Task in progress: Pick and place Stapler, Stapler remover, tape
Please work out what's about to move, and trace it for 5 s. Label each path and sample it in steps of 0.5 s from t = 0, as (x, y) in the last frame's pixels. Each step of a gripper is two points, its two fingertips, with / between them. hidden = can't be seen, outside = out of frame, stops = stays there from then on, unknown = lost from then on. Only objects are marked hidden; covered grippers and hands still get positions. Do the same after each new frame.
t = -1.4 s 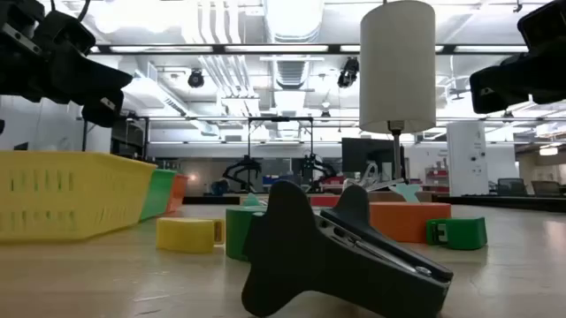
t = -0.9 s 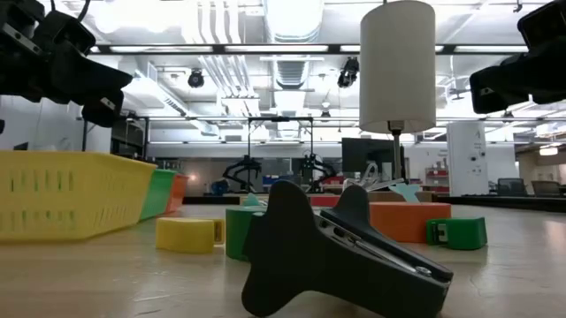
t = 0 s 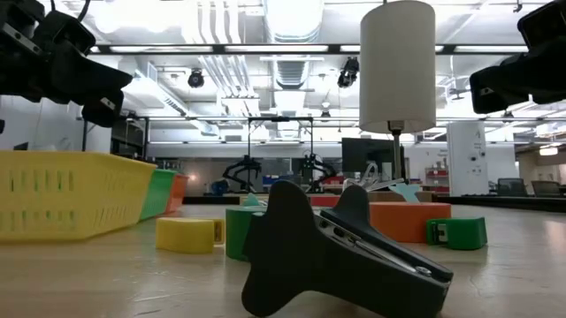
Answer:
orange tape roll: (409, 222) (409, 222) (409, 222) (409, 222) (409, 222) (409, 222) (409, 222) (409, 222) (411, 221) (412, 221) (394, 202)
robot's right gripper: (484, 78)/(484, 78) (471, 81)/(471, 81) (474, 64)/(474, 64) (463, 34)/(463, 35) (418, 101)/(417, 106) (392, 109)/(388, 121) (377, 134)/(370, 140) (395, 186)/(386, 186) (395, 213)/(383, 210) (392, 213)/(387, 211) (374, 194)/(370, 193)

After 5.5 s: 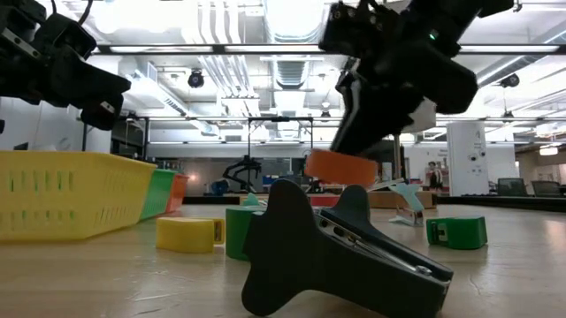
orange tape roll: (341, 168) (324, 145) (306, 123) (278, 72) (269, 47) (267, 19) (266, 8) (260, 11) (249, 19) (203, 93) (184, 134)
robot's left gripper: (127, 100)/(126, 99) (137, 79)/(137, 78) (146, 41)/(145, 38) (174, 40)/(159, 15) (245, 15)/outside (242, 1)/outside (255, 7)/outside outside outside (212, 95)/(214, 91) (168, 145)/(172, 144)
robot's right gripper: (332, 159)/(331, 158) (305, 122)/(304, 121) (301, 116)/(301, 115) (281, 64)/(282, 64) (271, 40)/(273, 40) (279, 22)/(281, 21) outside (268, 2)/(270, 2) (282, 10)/(287, 8) (311, 42)/(315, 41) (317, 57)/(320, 55)

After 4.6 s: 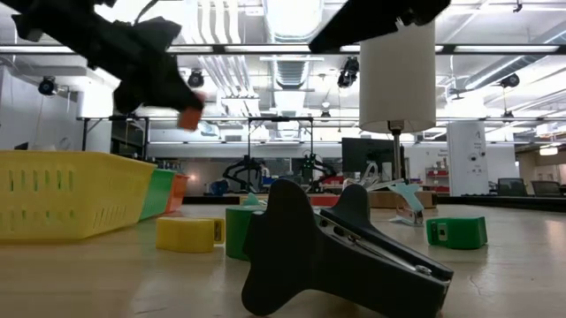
orange tape roll: (192, 111) (182, 139) (172, 167) hidden hidden hidden hidden hidden hidden hidden hidden
yellow tape roll: (258, 204) (258, 204) (258, 204) (258, 204) (258, 204) (258, 204) (258, 204) (258, 204) (258, 204) (258, 201) (250, 179)
robot's left gripper: (197, 109)/(200, 107) (166, 152)/(170, 150) (161, 171)/(165, 169) (165, 164)/(175, 161) (223, 130)/(228, 124) (254, 174)/(258, 174) (259, 169)/(263, 173) (254, 177)/(256, 181) (253, 196)/(255, 201) (257, 202)/(258, 204) (255, 175)/(256, 176)
robot's right gripper: (314, 50)/(317, 48) (317, 57)/(320, 55) (318, 60)/(321, 58) (319, 61)/(322, 60) (321, 66)/(324, 64) (329, 72)/(329, 73) (350, 80)/(350, 80) (386, 53)/(386, 53) (405, 73)/(405, 73) (407, 78)/(407, 79) (405, 79)/(405, 79)

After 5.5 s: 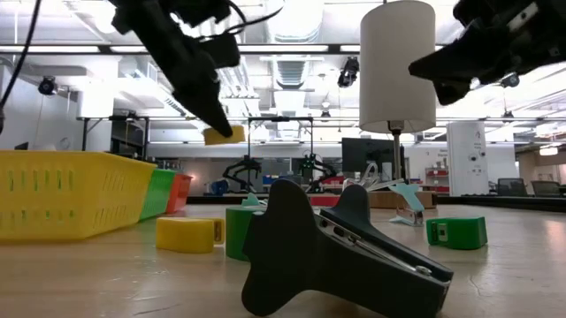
yellow tape roll: (224, 135) (184, 132) (157, 153) (152, 165) hidden hidden hidden hidden hidden hidden hidden
robot's left gripper: (228, 132)/(228, 132) (188, 129)/(188, 128) (162, 150)/(162, 150) (159, 155)/(160, 155) (162, 172)/(163, 172) (161, 176)/(162, 176) (168, 168)/(172, 169) (233, 125)/(237, 122) (296, 145)/(301, 147) (324, 169)/(331, 173) (321, 194)/(327, 199)
robot's right gripper: (411, 70)/(411, 70) (434, 99)/(434, 99) (437, 109)/(437, 109) (437, 109)/(437, 109) (437, 110)/(437, 110) (437, 109)/(437, 109) (437, 109)/(437, 109) (437, 109)/(437, 109) (437, 110)/(437, 110) (438, 113)/(438, 113) (439, 119)/(439, 120)

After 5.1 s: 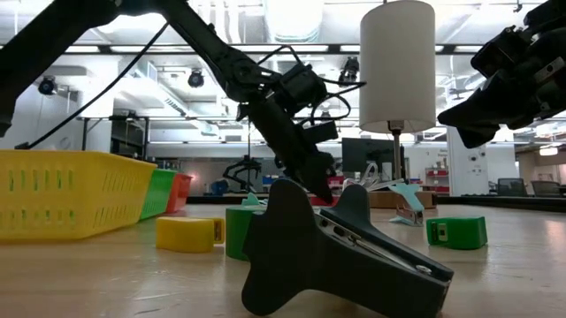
red tape roll: (325, 203) (325, 203) (325, 203) (274, 190) (209, 173) (145, 157) hidden hidden hidden hidden hidden
robot's left gripper: (321, 195)/(327, 199) (321, 197)/(325, 199) (323, 200)/(324, 201) (313, 188)/(314, 189) (251, 138)/(250, 138) (150, 138)/(150, 138) (126, 159)/(126, 159) (120, 164)/(121, 164) (118, 164)/(120, 165) (152, 142)/(157, 138) (218, 107)/(218, 93)
robot's right gripper: (439, 120)/(439, 120) (439, 121)/(439, 121) (440, 122)/(439, 122) (440, 124)/(440, 124) (441, 136)/(441, 136) (439, 135)/(439, 135) stops

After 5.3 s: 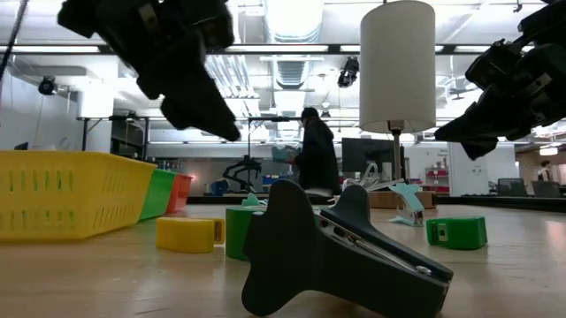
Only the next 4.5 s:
green tape roll: (276, 234) (276, 234) (291, 234) (327, 233) (363, 232) (363, 232) (363, 232) (362, 232) (355, 229) (338, 223)
robot's left gripper: (238, 137)/(235, 123) (289, 179)/(288, 165) (283, 223)/(280, 220) (289, 201)/(289, 201) (302, 168)/(302, 167) (341, 158)/(348, 145) (336, 207)/(345, 199) (345, 222)/(355, 216) (351, 217)/(352, 216) (340, 202)/(341, 201)

